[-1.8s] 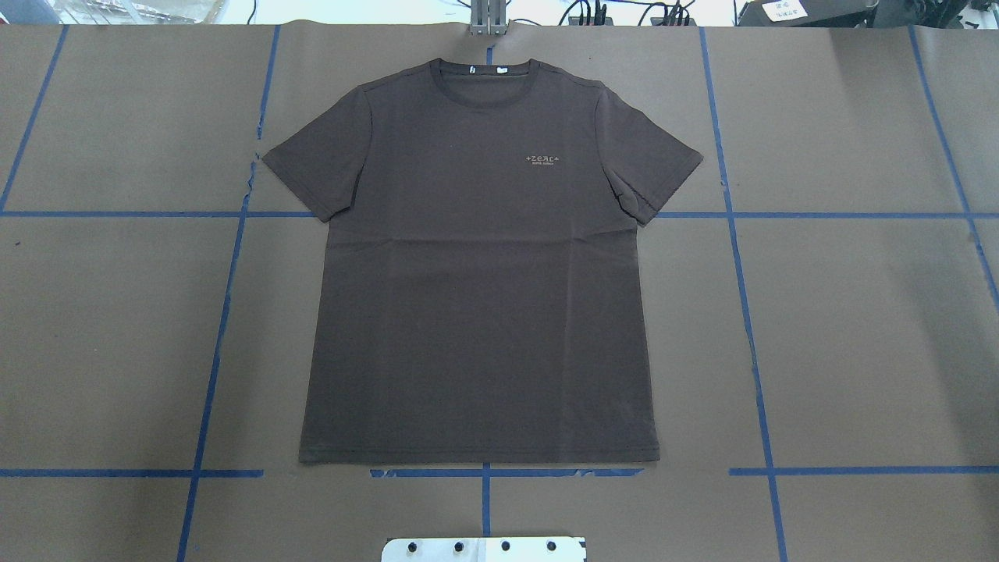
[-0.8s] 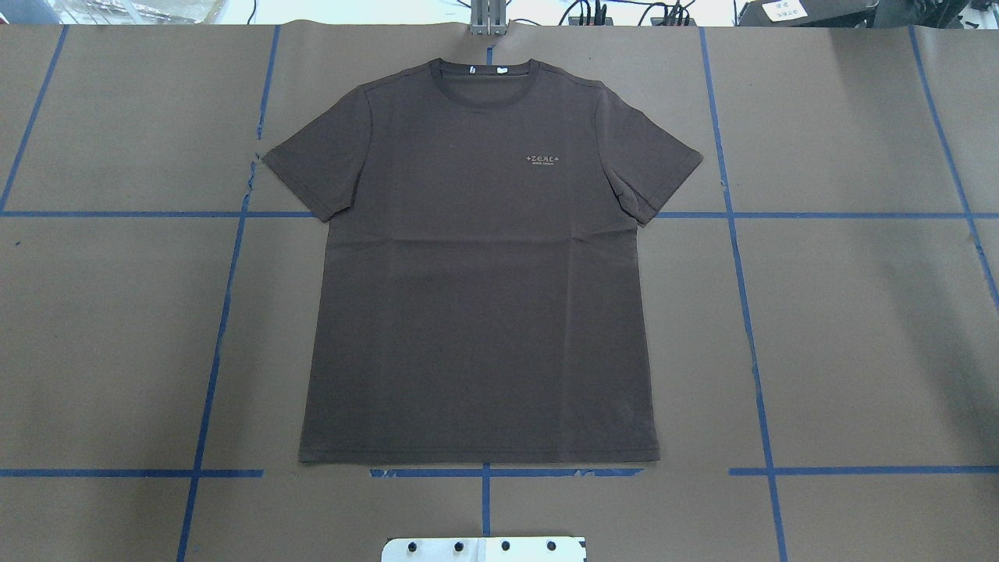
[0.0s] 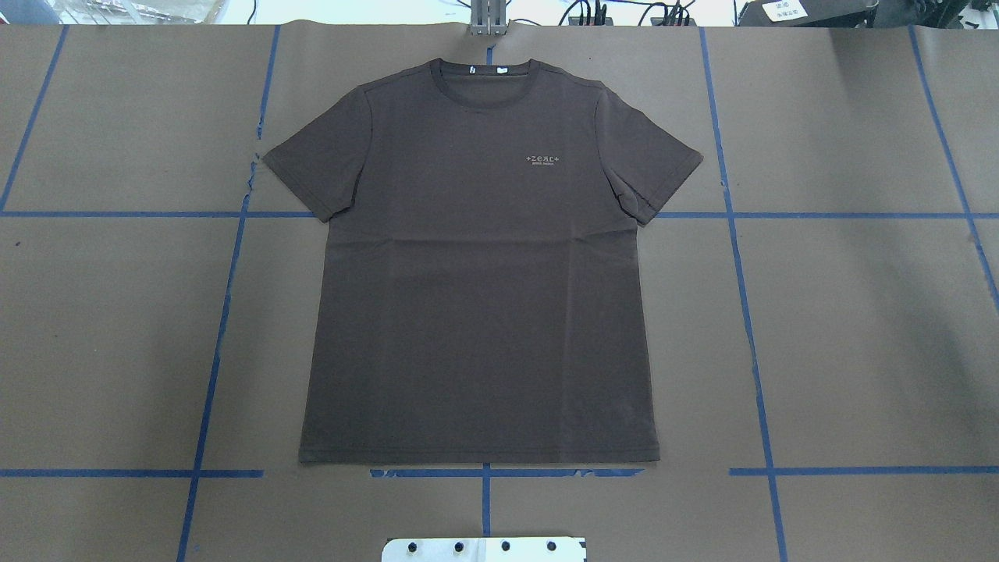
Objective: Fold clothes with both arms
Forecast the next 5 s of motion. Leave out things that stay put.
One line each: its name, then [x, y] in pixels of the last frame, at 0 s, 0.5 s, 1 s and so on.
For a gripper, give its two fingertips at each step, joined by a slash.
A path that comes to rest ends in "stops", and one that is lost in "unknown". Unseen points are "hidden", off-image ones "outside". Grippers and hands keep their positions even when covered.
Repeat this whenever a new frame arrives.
robot's right gripper: [993, 106]/outside [830, 68]/[888, 58] [684, 86]/[736, 87] [666, 128]/[707, 126] [668, 143]/[706, 141] [670, 150]/[708, 148] [671, 153]/[707, 151] [678, 152]/[695, 152] [670, 139]/[672, 139] [610, 129]/[611, 129] [578, 144]/[580, 144]

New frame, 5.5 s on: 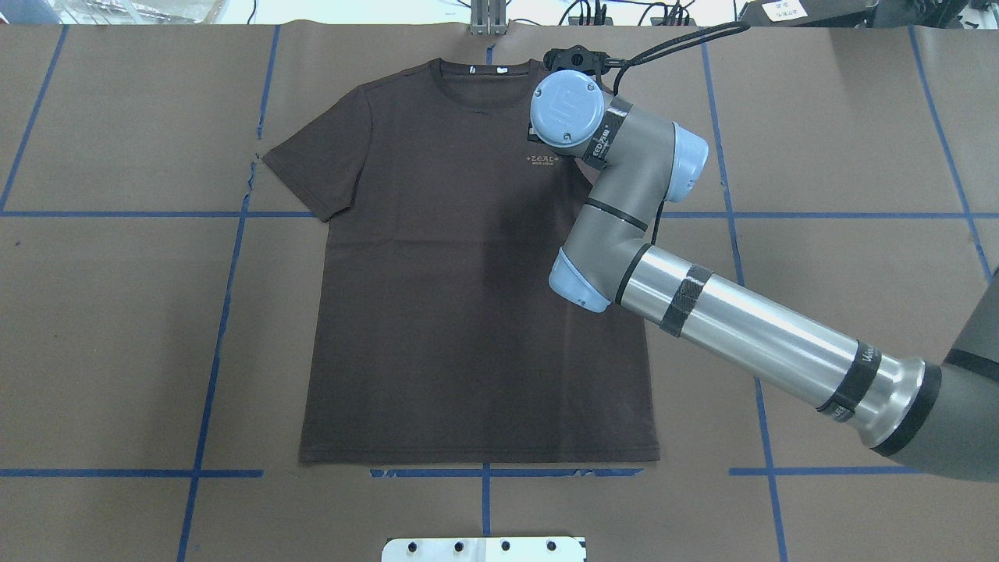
robot's left gripper: outside outside outside [36, 86]/[86, 109] [188, 128]/[231, 127] [242, 137]/[267, 134] [258, 145]/[282, 143] [262, 154]/[287, 152] [264, 154]/[285, 153] [282, 156]/[283, 156] [316, 137]/[316, 137]
robot's right gripper: [571, 142]/[573, 142] [567, 135]/[571, 136] [560, 103]/[608, 109] [669, 73]/[727, 71] [776, 77]/[831, 69] [787, 82]/[842, 73] stops

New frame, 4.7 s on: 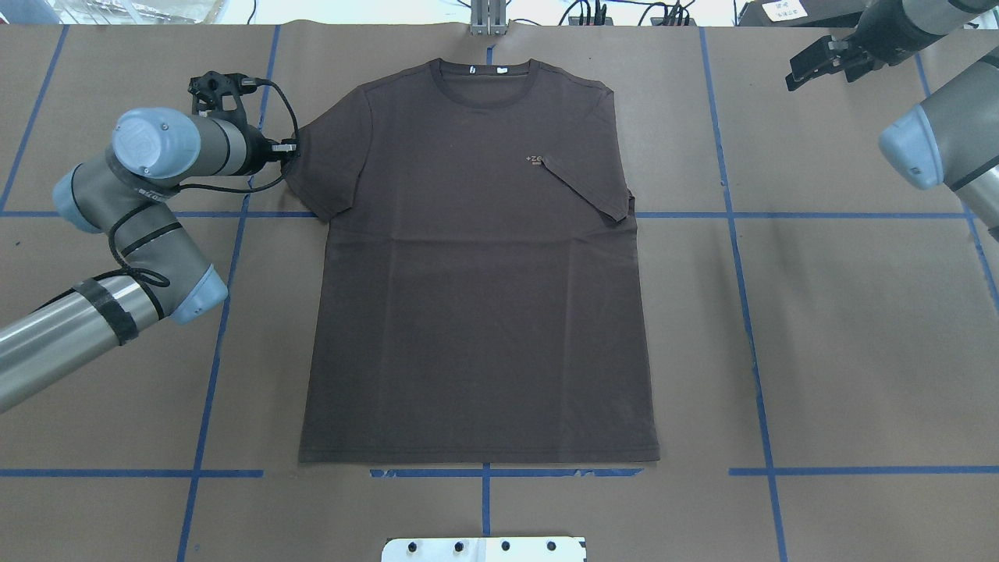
robot's left gripper: [289, 153]/[290, 153] [331, 134]/[331, 134] [373, 142]/[373, 142] [386, 152]/[387, 152] [379, 154]/[402, 151] [337, 163]/[392, 164] [316, 216]/[372, 216] [302, 314]/[358, 312] [302, 395]/[343, 388] [301, 425]/[333, 419] [293, 437]/[324, 431]
robot's right gripper: [790, 84]/[845, 76] [790, 84]/[845, 76] [791, 84]/[846, 76] [792, 85]/[847, 77] [791, 88]/[846, 80] [728, 120]/[784, 120] [663, 222]/[723, 232] [663, 321]/[724, 335] [656, 368]/[718, 382] stops

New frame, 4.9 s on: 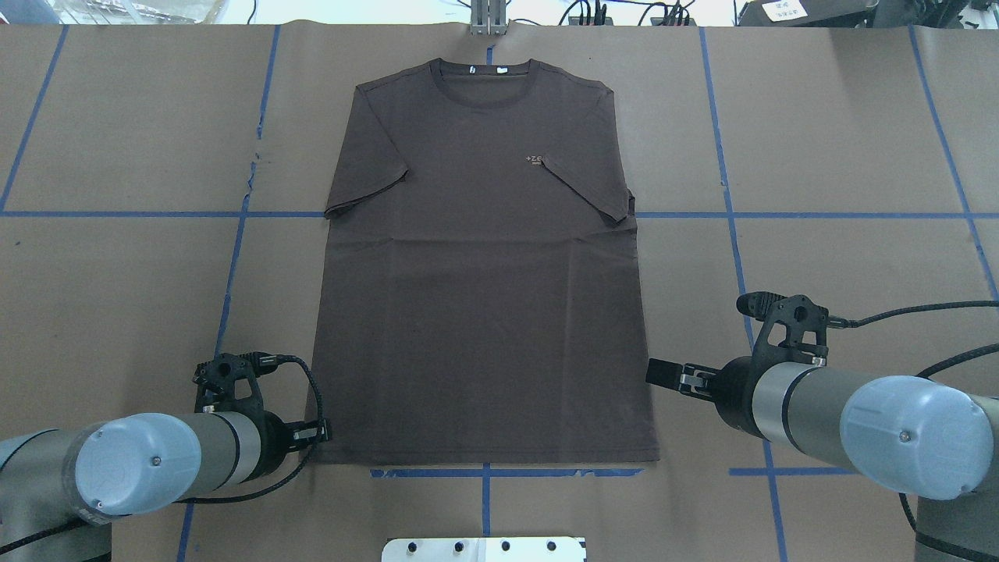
robot's left gripper: [294, 436]/[326, 430] [291, 443]/[323, 437] [292, 448]/[323, 443] [295, 453]/[323, 448] [310, 451]/[311, 451] [313, 451]/[314, 450] [318, 451]/[319, 451] stops
robot's right gripper: [653, 370]/[715, 384] [654, 370]/[716, 384] [654, 370]/[716, 384] [654, 370]/[716, 384] [653, 371]/[715, 385] [648, 380]/[707, 395] [636, 397]/[687, 411] [627, 418]/[670, 429] [626, 437]/[665, 446] [628, 442]/[665, 451] [631, 444]/[668, 452]

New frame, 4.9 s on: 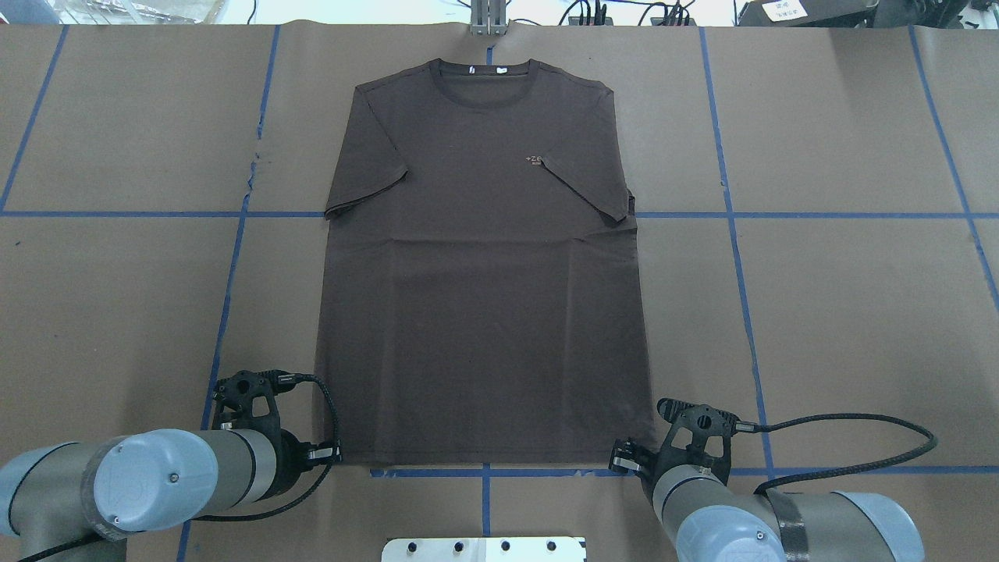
dark brown T-shirt: [481, 270] [481, 270] [481, 270] [481, 270] [481, 272] [481, 298] [476, 333] [467, 275] [468, 247] stops
robot's left gripper: [324, 453]/[325, 453] [324, 453]/[325, 453] [324, 453]/[325, 453] [324, 453]/[325, 453] [329, 452]/[330, 452] [312, 482]/[313, 482] [290, 443]/[291, 443] [256, 284]/[257, 284] [273, 201]/[274, 201] [294, 174]/[296, 174] [312, 168]/[313, 168]
robot's right gripper: [631, 444]/[668, 452] [634, 444]/[665, 452] [635, 444]/[660, 451] [641, 440]/[648, 442] [645, 434]/[647, 434] [677, 446]/[679, 447] [679, 427]/[682, 428] [676, 295]/[679, 295] [651, 168]/[653, 169] [610, 131]/[611, 132] [603, 136]/[604, 137]

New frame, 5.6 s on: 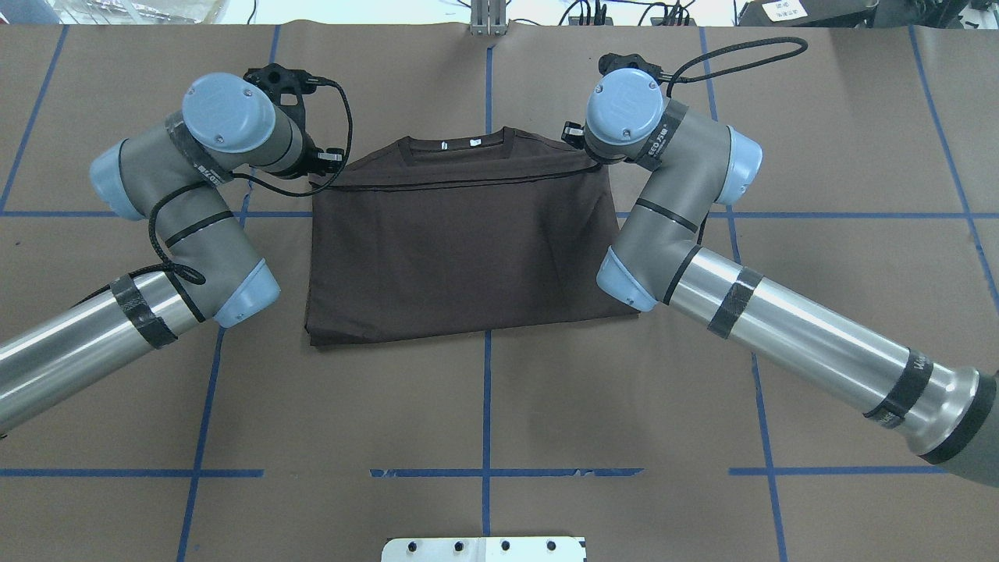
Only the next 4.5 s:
dark brown T-shirt: [468, 242] [468, 242] [468, 242] [468, 242] [468, 242] [452, 237] [433, 231] [414, 225] [394, 207] [373, 187]
robot's left gripper: [310, 170]/[323, 170] [286, 204]/[341, 208] [304, 305]/[346, 300] [308, 330]/[333, 326] [306, 336]/[332, 333] [320, 340]/[328, 339] [311, 327]/[311, 327] [233, 220]/[234, 220] [236, 105]/[237, 105] [210, 84]/[235, 90]
robot's right gripper: [595, 150]/[611, 154] [589, 153]/[642, 158] [592, 154]/[647, 159] [593, 154]/[648, 159] [595, 155]/[650, 159] [596, 156]/[651, 161] [598, 156]/[653, 161] [597, 156]/[652, 160] [595, 154]/[650, 158] [576, 158]/[630, 164]

